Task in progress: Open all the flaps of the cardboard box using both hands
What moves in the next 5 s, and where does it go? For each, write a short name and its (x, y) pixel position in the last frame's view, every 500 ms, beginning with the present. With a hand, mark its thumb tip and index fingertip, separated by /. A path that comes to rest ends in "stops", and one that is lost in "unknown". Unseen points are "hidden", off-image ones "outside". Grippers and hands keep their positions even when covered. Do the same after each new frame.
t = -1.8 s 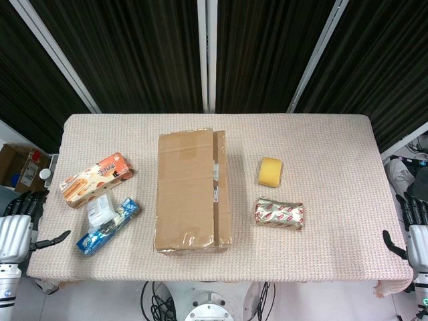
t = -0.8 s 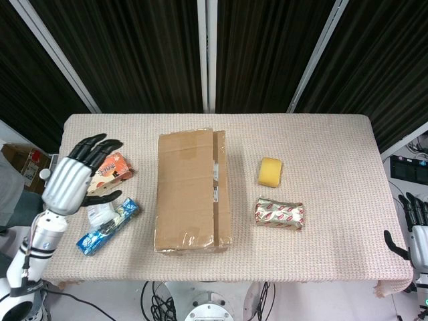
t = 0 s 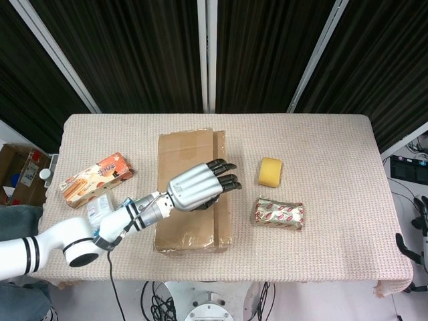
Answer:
brown cardboard box: (193, 192) (193, 192) (193, 192) (191, 191) (190, 192) (180, 192) (172, 193) stops
left robot hand: (215, 201)/(241, 187) (211, 199)/(234, 195) (207, 200)/(225, 200) (201, 197)/(215, 194) (162, 193)/(180, 182) (106, 183)/(132, 167) (64, 197)/(79, 168) (58, 229)/(48, 187) (55, 236)/(42, 194) (51, 237)/(38, 195) (47, 238)/(33, 197)
right robot hand: (397, 233)/(415, 199) (399, 233)/(416, 199) (399, 233)/(416, 198) (397, 232)/(413, 197) (392, 230)/(408, 195) (387, 229)/(401, 194) (372, 215)/(374, 182) (316, 192)/(295, 165) (226, 187)/(200, 173) (186, 194)/(165, 189) (178, 200)/(161, 199)

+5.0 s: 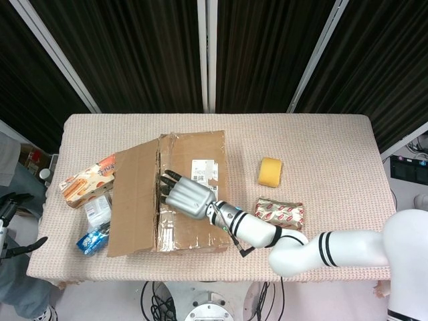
brown cardboard box: (174, 193) (177, 194) (179, 193) (183, 191) (198, 191) (205, 194) stops
left robot hand: (47, 238)/(33, 197) (49, 239)/(37, 197) (54, 239)/(44, 197) (61, 237)/(53, 196) (68, 236)/(60, 195) (73, 235)/(68, 194) (74, 235)/(68, 194) (66, 235)/(59, 194) (62, 236)/(54, 195) (53, 231)/(42, 189) (48, 225)/(35, 183)
right robot hand: (178, 200)/(161, 199) (184, 200)/(167, 198) (196, 191)/(182, 183) (217, 187)/(205, 174) (253, 187)/(234, 178) (294, 183)/(267, 173) (283, 185)/(251, 166) (236, 188)/(209, 169) (220, 194)/(197, 177) (216, 202)/(190, 184) (221, 229)/(187, 208)

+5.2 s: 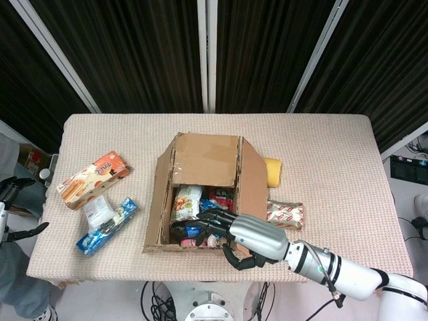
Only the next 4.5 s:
brown cardboard box: (206, 195) (204, 204) (205, 203) (205, 203) (205, 203) (205, 202) (205, 200) (206, 196) (206, 191) (205, 199)
left robot hand: (48, 223)/(35, 181) (52, 223)/(40, 181) (73, 213)/(66, 169) (150, 207)/(163, 159) (187, 206)/(206, 163) (198, 191)/(218, 151) (199, 167)/(217, 123) (203, 131)/(214, 86) (203, 111)/(213, 67) (198, 120)/(206, 75)
right robot hand: (225, 245)/(186, 223) (245, 248)/(203, 229) (273, 210)/(245, 180) (364, 199)/(381, 143) (390, 201)/(419, 148) (392, 198)/(423, 146) (393, 196)/(424, 144) (391, 194)/(421, 141) (392, 194)/(422, 142) (388, 197)/(417, 143)

